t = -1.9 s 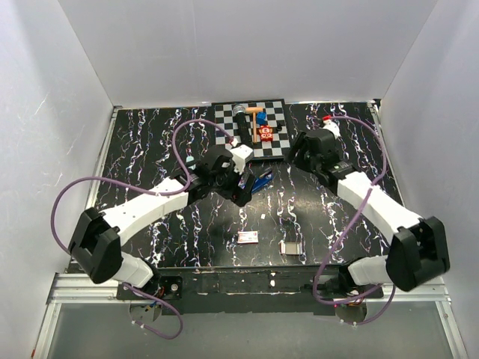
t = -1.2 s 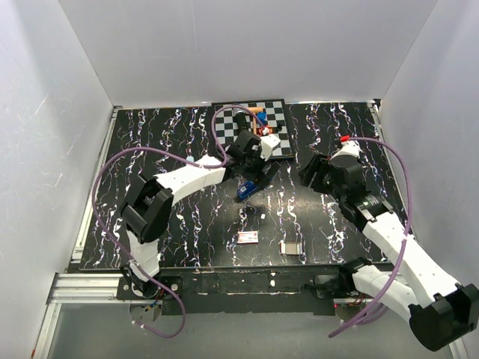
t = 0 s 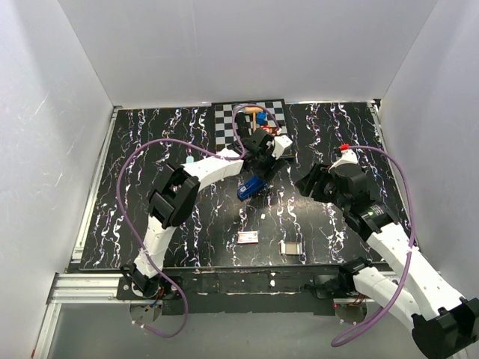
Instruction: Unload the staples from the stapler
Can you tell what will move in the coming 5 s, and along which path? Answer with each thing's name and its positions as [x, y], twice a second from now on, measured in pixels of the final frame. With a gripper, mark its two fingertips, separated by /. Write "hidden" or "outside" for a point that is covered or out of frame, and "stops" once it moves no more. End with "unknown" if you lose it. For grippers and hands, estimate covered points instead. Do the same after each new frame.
blue stapler: [255, 185] [255, 185] [255, 186] [256, 182] [244, 213] [241, 218] [242, 221] [241, 225] [240, 230] [240, 230] [241, 225]
robot's left gripper: [264, 167]/[273, 177] [265, 171]/[268, 175] [265, 172]/[268, 176] [264, 167]/[267, 172] [253, 198]/[254, 203] [249, 204]/[250, 210] [250, 206]/[250, 212] [248, 209]/[248, 215] [245, 211]/[245, 218] [244, 210]/[244, 217] [245, 206]/[246, 213]
robot's right gripper: [297, 182]/[313, 185] [297, 184]/[312, 187] [298, 182]/[313, 184] [287, 175]/[300, 169] [265, 200]/[270, 185] [258, 216]/[260, 199] [253, 214]/[254, 203] [251, 212]/[251, 207] [256, 222]/[256, 217] [258, 226]/[258, 221] [260, 221]/[261, 209]

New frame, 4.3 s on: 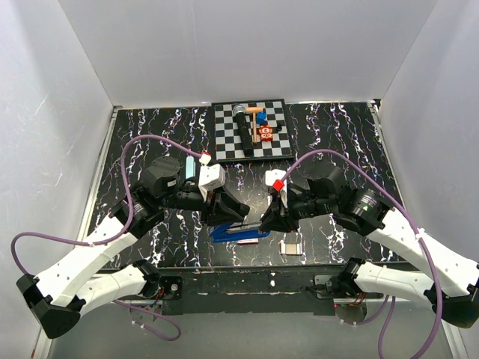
blue stapler: [239, 233] [241, 227] [242, 222] [242, 216] [240, 211] [239, 204] [236, 198] [233, 195] [231, 196] stops
robot's left gripper: [244, 211]/[244, 218] [245, 207]/[245, 214] [246, 204]/[246, 210] [246, 197]/[248, 203] [245, 188]/[248, 193] [242, 178]/[246, 183] [239, 168]/[244, 171] [234, 154]/[240, 156] [236, 152]/[242, 154] [241, 146]/[247, 148] [240, 145]/[246, 147]
robot's right gripper: [259, 227]/[259, 223] [258, 225]/[259, 215] [264, 208]/[266, 200] [252, 192]/[252, 192] [247, 191]/[247, 191] [246, 189]/[246, 189] [240, 185]/[240, 185] [239, 193]/[239, 193] [233, 196]/[233, 196] [228, 196]/[228, 196] [229, 198]/[229, 198]

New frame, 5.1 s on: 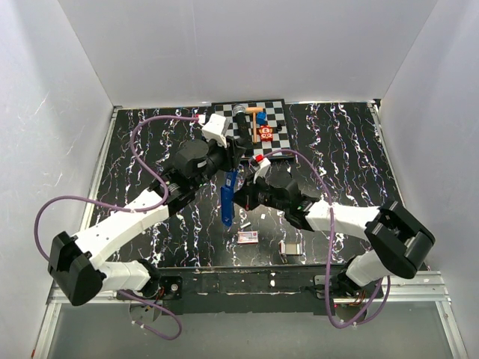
blue stapler: [228, 194] [226, 189] [222, 189] [219, 190] [220, 191] [222, 193] [222, 188] [230, 197] [237, 213] [241, 215] [245, 218]
robot's left gripper: [238, 145]/[244, 148] [229, 148]/[234, 150] [220, 150]/[226, 153] [216, 149]/[221, 152] [215, 150]/[221, 152] [216, 160]/[221, 163] [219, 166]/[224, 170] [231, 178]/[234, 183] [241, 198]/[241, 206] [245, 202]/[245, 209] [248, 206]/[247, 213]
robot's right gripper: [230, 196]/[230, 196] [239, 190]/[239, 190] [255, 191]/[255, 191] [245, 214]/[245, 214] [235, 213]/[235, 213] [238, 198]/[238, 198] [246, 191]/[246, 191] [257, 194]/[257, 194] [256, 213]/[256, 213] [248, 221]/[248, 221] [247, 224]/[247, 224]

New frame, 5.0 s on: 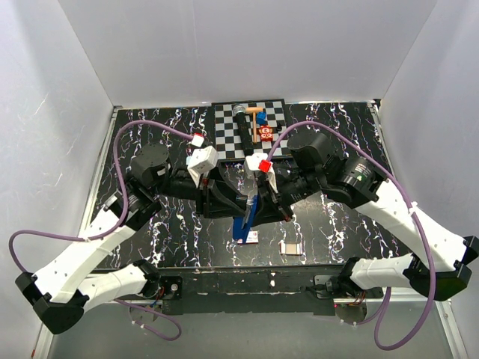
blue stapler: [245, 218] [249, 223] [248, 215] [240, 202] [225, 191] [213, 191] [206, 193] stops
robot's left gripper: [249, 206]/[247, 213] [254, 210]/[252, 217] [248, 205]/[248, 213] [239, 187]/[242, 192] [219, 175]/[225, 177] [212, 174]/[218, 176] [206, 178]/[211, 179] [202, 175]/[214, 177] [199, 152]/[214, 155] [200, 165]/[215, 169] [204, 181]/[218, 186]
robot's right gripper: [247, 224]/[247, 224] [251, 228]/[251, 228] [253, 220]/[253, 220] [264, 209]/[264, 209] [265, 212]/[265, 212] [260, 215]/[260, 215] [261, 218]/[261, 218] [262, 217]/[262, 217] [259, 223]/[265, 217] [264, 222]/[274, 214] [276, 231]/[288, 223]

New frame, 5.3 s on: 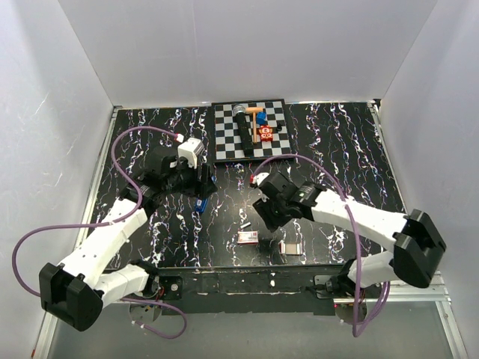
robot's left gripper: [204, 183]/[217, 188] [200, 180]/[214, 185] [197, 179]/[212, 183] [197, 178]/[211, 183] stops
robot's right gripper: [267, 227]/[279, 217] [257, 220]/[265, 213] [250, 216]/[250, 216] [246, 216]/[246, 216] [248, 220]/[248, 220] [249, 221]/[249, 221] [249, 214]/[249, 214] [251, 219]/[251, 219] [249, 222]/[249, 222] [250, 225]/[250, 225] [250, 231]/[250, 231]

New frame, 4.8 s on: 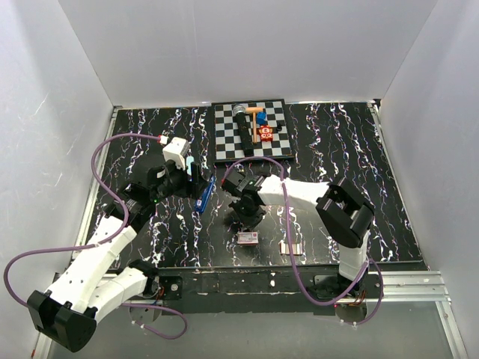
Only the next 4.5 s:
white and red staple box: [248, 238] [248, 239] [248, 239] [248, 239] [248, 239] [247, 241] [245, 244] stops
robot's right gripper: [250, 229]/[250, 229] [251, 230]/[251, 229] [256, 225]/[256, 225] [245, 215]/[246, 215] [249, 224]/[250, 223] [253, 229]/[253, 229] [247, 238]/[248, 238] [246, 234]/[251, 231] [232, 230]/[250, 225] [232, 233]/[251, 231]

